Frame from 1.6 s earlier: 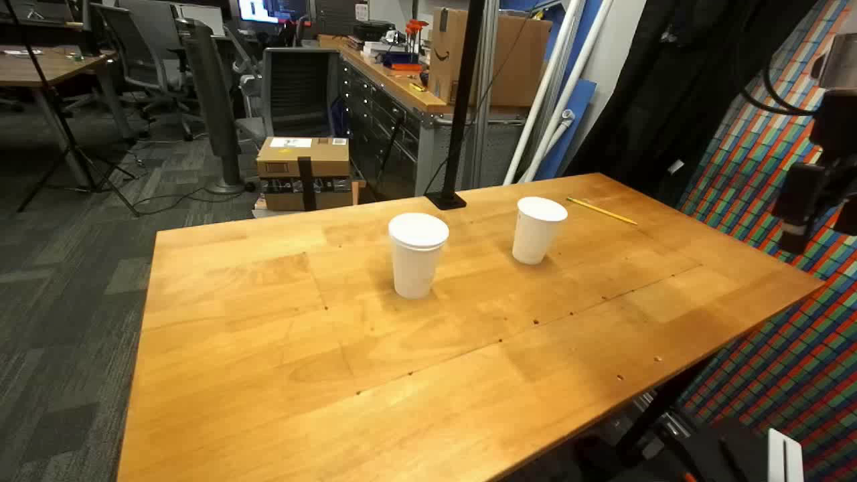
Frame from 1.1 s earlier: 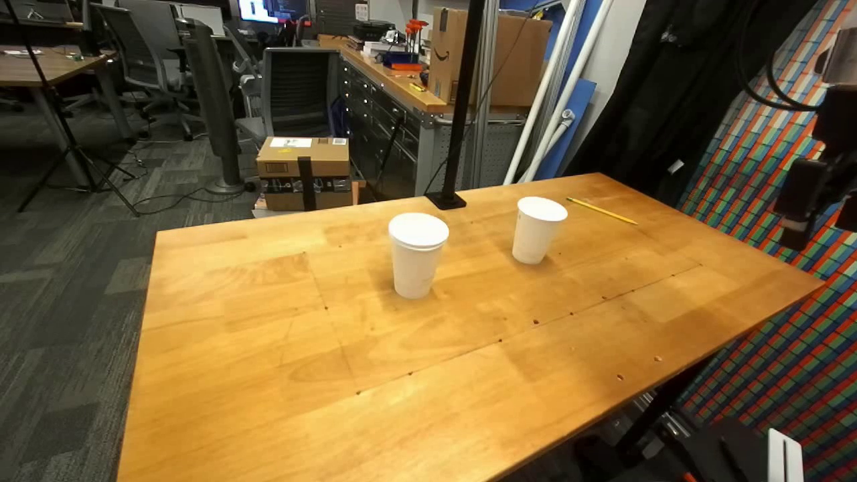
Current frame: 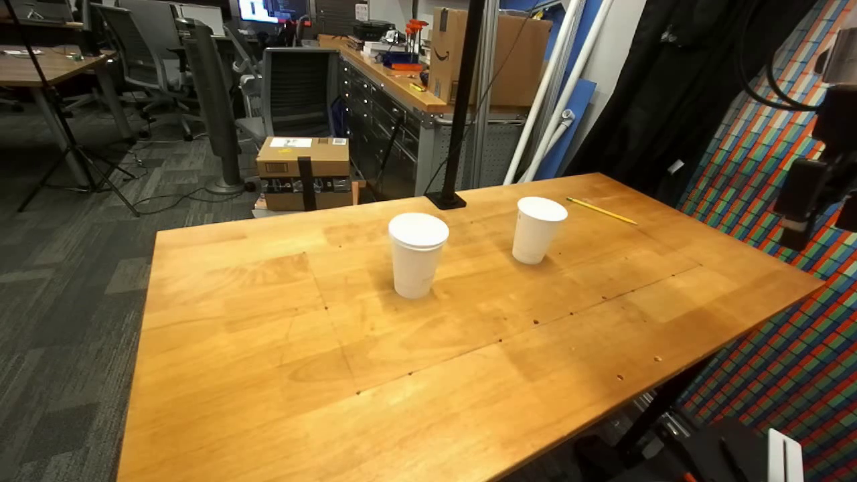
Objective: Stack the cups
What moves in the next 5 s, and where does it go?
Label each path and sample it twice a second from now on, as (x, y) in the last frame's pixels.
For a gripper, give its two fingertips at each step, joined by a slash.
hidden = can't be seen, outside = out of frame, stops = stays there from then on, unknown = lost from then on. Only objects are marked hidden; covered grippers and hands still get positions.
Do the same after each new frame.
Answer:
gripper: (846, 228)/(795, 246) (846, 229)/(795, 248) (809, 225)/(764, 245) (743, 212)/(710, 229) (677, 181)/(655, 197) (616, 166)/(602, 183) (569, 174)/(564, 193) (547, 193)/(550, 216) (544, 209)/(550, 231) (539, 230)/(544, 244) (547, 237)/(547, 238)

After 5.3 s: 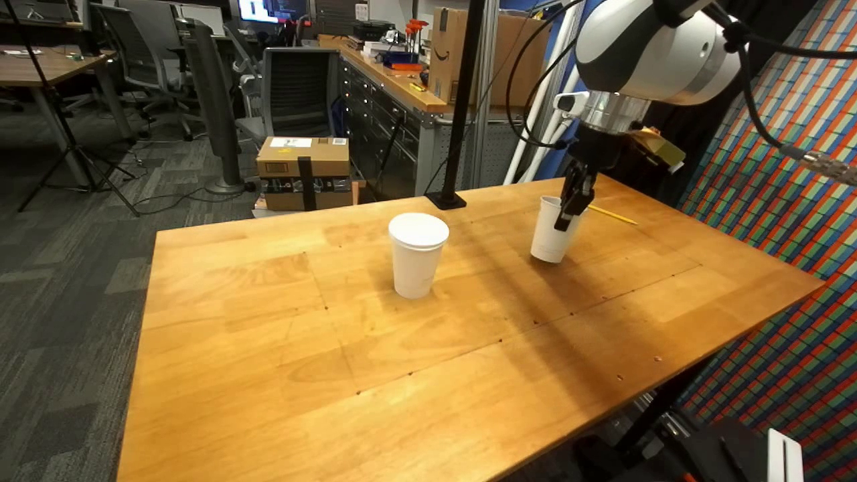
white paper cup: (557, 228) (577, 201) (569, 159) (529, 143) (478, 149) (441, 160) (426, 173) (426, 178) (438, 180) (445, 183) (435, 191)
gripper: (560, 229)/(560, 229) (582, 205)/(582, 205) (575, 161)/(575, 161) (535, 128)/(535, 128) (480, 143)/(480, 143) (433, 164)/(433, 164) (422, 177)/(422, 177) (422, 184)/(422, 184) (442, 183)/(442, 183) (451, 188)/(451, 188) (437, 194)/(437, 194)

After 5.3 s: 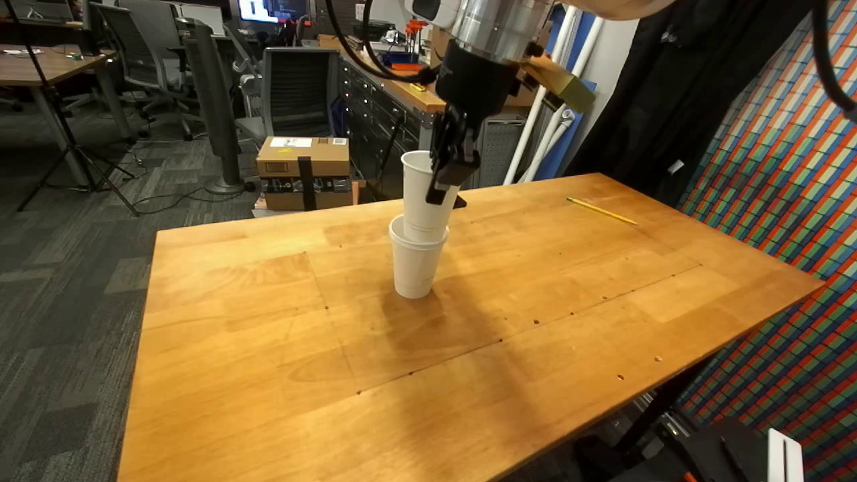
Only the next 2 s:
white paper cup: (428, 197) (423, 237) (422, 247) stops
gripper: (433, 199)/(433, 199) (431, 217)/(432, 218) (428, 215)/(435, 239) (450, 201)/(459, 236) (513, 171)/(512, 200)

